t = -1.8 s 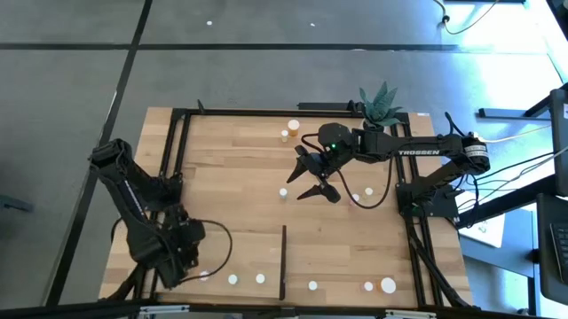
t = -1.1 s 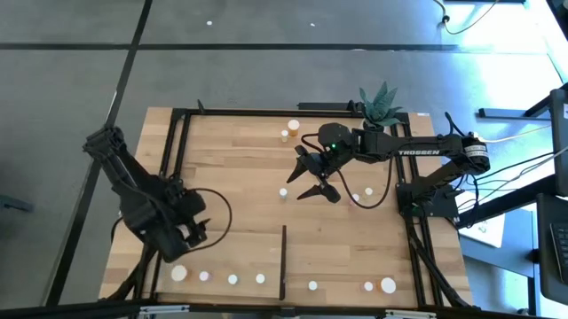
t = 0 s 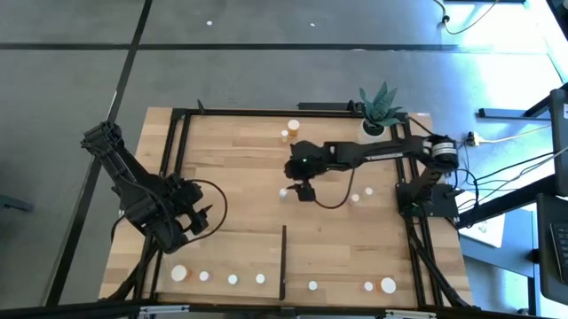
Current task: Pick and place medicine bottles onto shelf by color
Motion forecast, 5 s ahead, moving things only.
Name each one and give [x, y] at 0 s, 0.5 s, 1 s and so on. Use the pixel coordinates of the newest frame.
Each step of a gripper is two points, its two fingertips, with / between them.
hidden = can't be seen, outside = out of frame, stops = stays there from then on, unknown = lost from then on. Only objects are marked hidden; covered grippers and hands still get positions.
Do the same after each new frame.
robot's right gripper: [287, 189]/[285, 174] [284, 197]/[281, 183] [284, 199]/[281, 185] [283, 198]/[279, 186] [280, 195]/[279, 188] [271, 185]/[271, 179] [259, 170]/[259, 163] [243, 180]/[243, 172] [245, 186]/[245, 180] stops

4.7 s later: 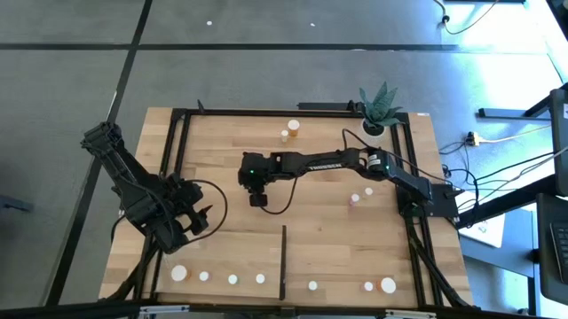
robot's left gripper: [201, 189]/[212, 206] [201, 189]/[212, 206] [201, 189]/[212, 206] [202, 187]/[214, 203] [217, 185]/[227, 202] [232, 184]/[238, 202] [241, 176]/[245, 193] [245, 174]/[248, 191] [248, 175]/[250, 191] stops
robot's right gripper: [245, 188]/[245, 181] [245, 189]/[245, 180] [243, 189]/[243, 178] [248, 185]/[248, 174] [261, 161]/[263, 149] [282, 143]/[284, 129] [292, 143]/[294, 129] stops

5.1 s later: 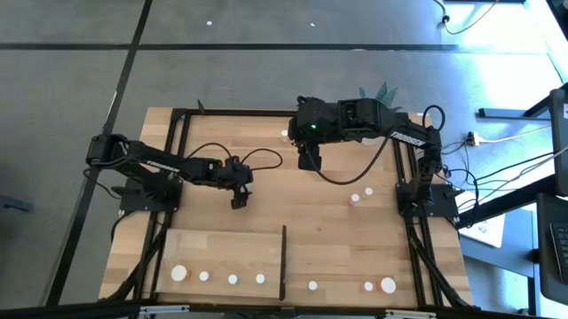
small teal bottle with white cap: hidden hidden hidden hidden hidden hidden [243, 203] [237, 232] [233, 245] [234, 252] [234, 254]
robot's left gripper: [249, 176]/[252, 192] [248, 176]/[252, 192] [249, 178]/[252, 190] [249, 180]/[251, 189] [250, 182]/[251, 187] [250, 187]/[251, 192] [250, 203]/[250, 209] [241, 231]/[240, 237] [238, 243]/[236, 249] [240, 250]/[238, 256] [237, 254]/[236, 260]
robot's right gripper: [293, 143]/[294, 130] [293, 143]/[294, 130] [294, 138]/[296, 124] [294, 135]/[296, 122] [294, 135]/[296, 122] [294, 135]/[296, 122] [293, 145]/[293, 132] [293, 165]/[289, 152] stops

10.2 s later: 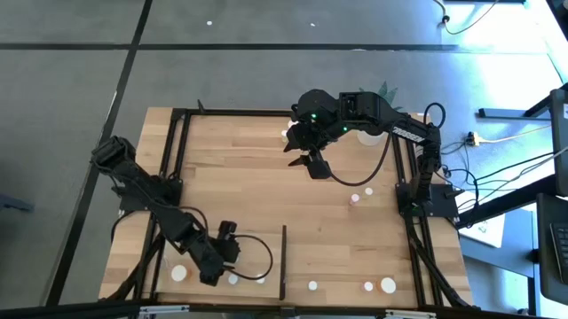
robot's left gripper: [240, 252]/[235, 267] [246, 245]/[242, 261] [243, 206]/[242, 222] [243, 165]/[245, 179] [262, 143]/[266, 155] [267, 146]/[271, 158] [270, 148]/[275, 160] [273, 146]/[279, 156] [280, 143]/[287, 152] [278, 141]/[285, 150] [275, 138]/[283, 147]
robot's right gripper: [289, 165]/[285, 152] [289, 165]/[285, 152] [289, 165]/[285, 152] [292, 163]/[288, 150] [307, 140]/[307, 128] [313, 128]/[314, 116] [305, 131]/[304, 119] [304, 129]/[303, 118] [302, 128]/[301, 116] stops

